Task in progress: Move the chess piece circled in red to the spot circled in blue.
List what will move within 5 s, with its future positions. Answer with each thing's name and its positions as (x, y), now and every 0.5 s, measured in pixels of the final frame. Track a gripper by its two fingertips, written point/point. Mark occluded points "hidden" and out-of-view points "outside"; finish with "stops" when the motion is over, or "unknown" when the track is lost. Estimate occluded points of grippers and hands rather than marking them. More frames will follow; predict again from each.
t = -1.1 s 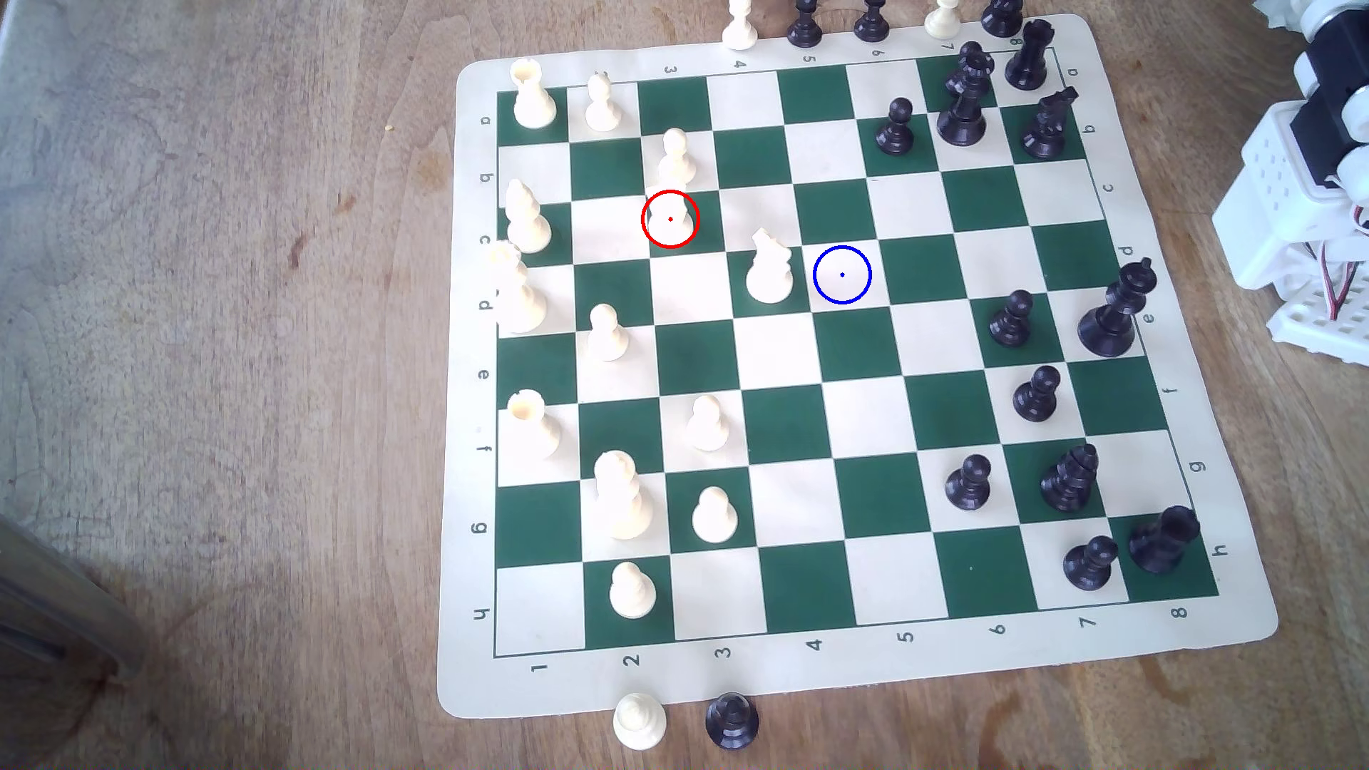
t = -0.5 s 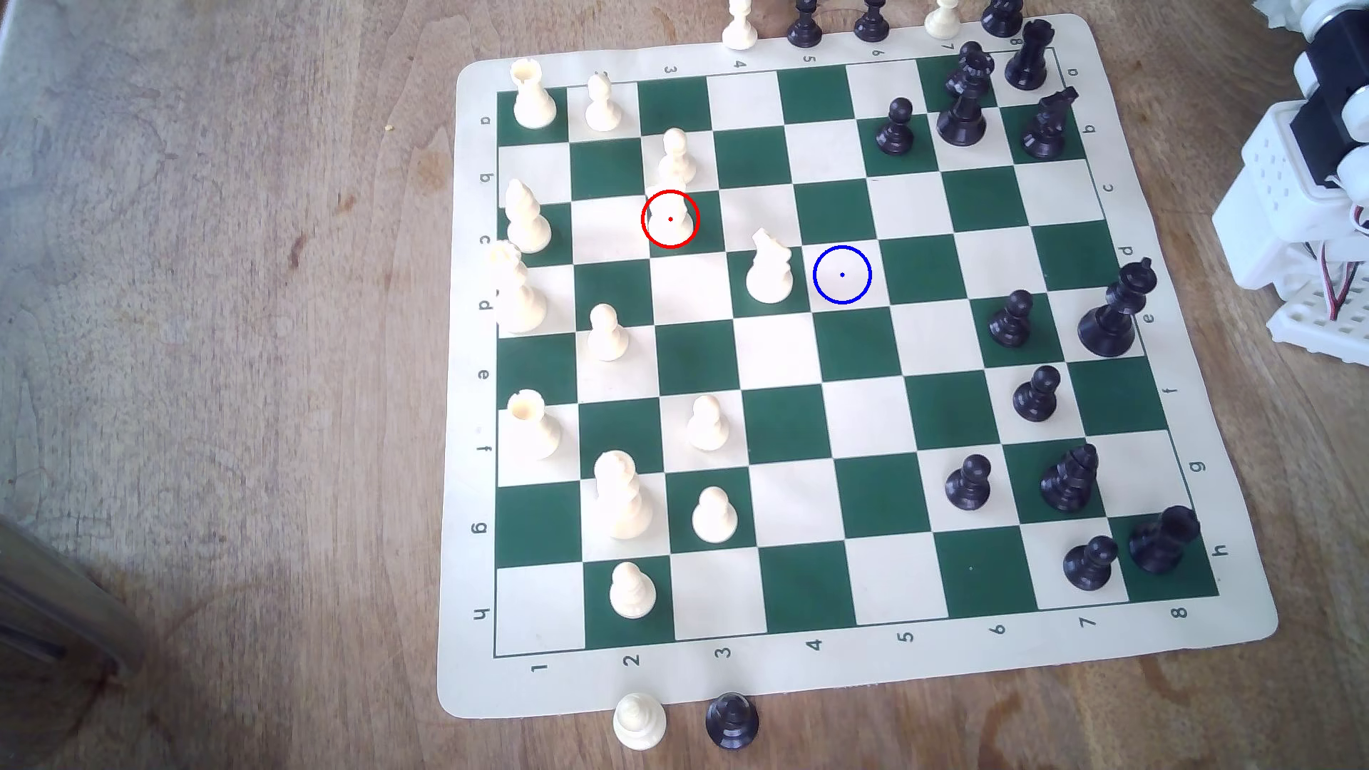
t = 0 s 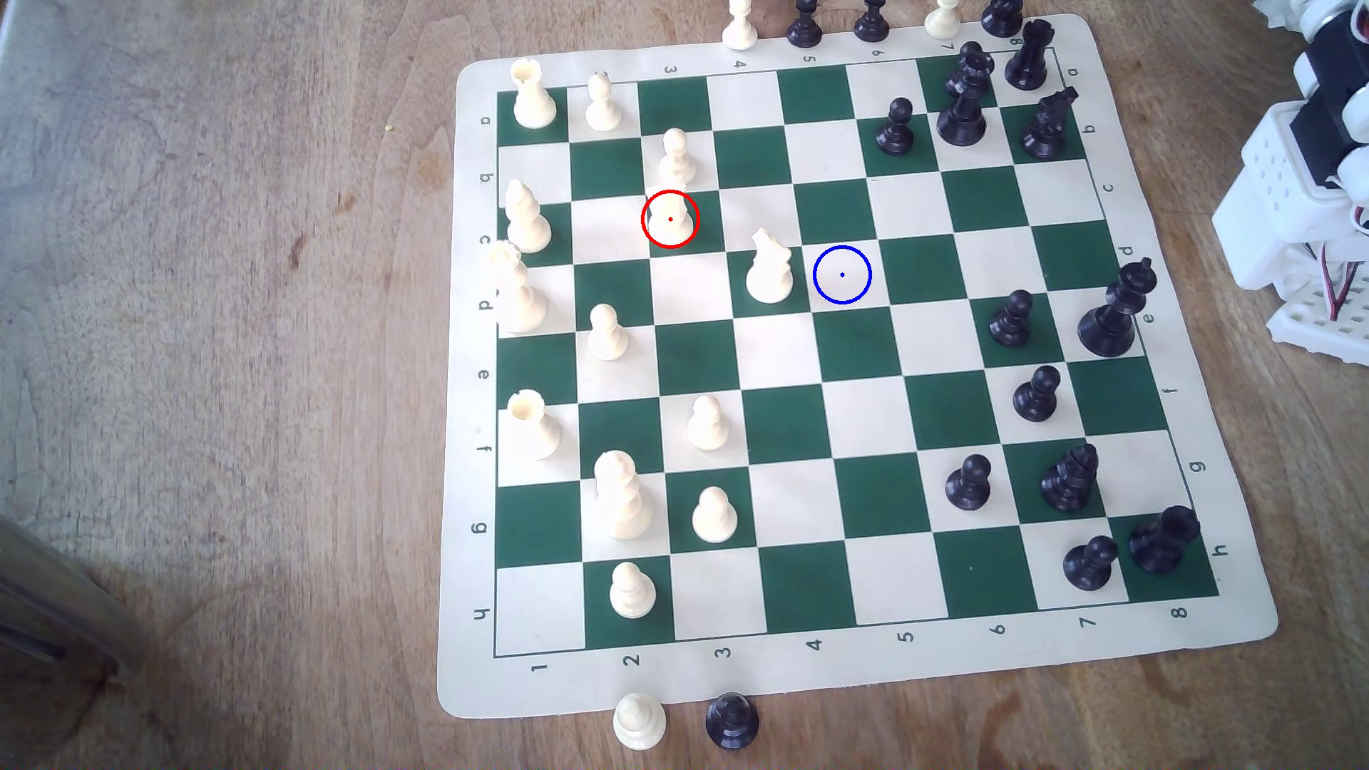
gripper: outside outside (815, 80)/(814, 55) (718, 135)/(721, 110) (710, 148)/(715, 119) (669, 187)/(677, 157) (661, 196)/(671, 164) (656, 199)/(666, 169) (662, 219)/(665, 207) (663, 220)/(666, 209) (637, 204)/(651, 166)

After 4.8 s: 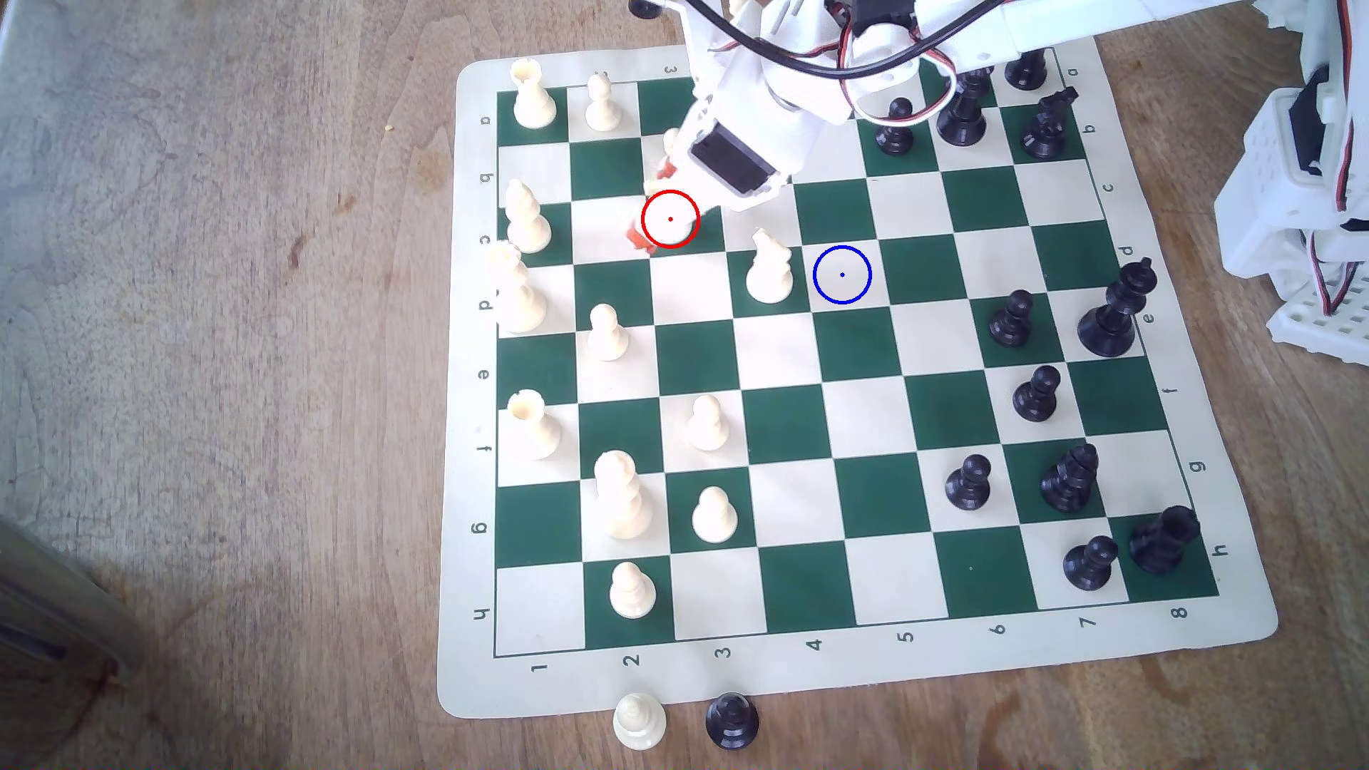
white knight: (665, 207) (665, 207) (665, 202) (677, 122) (814, 149) (856, 210) (849, 259) stops
gripper: (648, 216)/(661, 179) (644, 208)/(653, 181) (658, 212)/(660, 208) (653, 129)/(654, 125) (821, 149)/(821, 144) (866, 229)/(867, 224) (852, 265)/(852, 260) (843, 276)/(843, 270) (858, 274)/(858, 234) (970, 265)/(965, 231) (907, 145)/(907, 145)

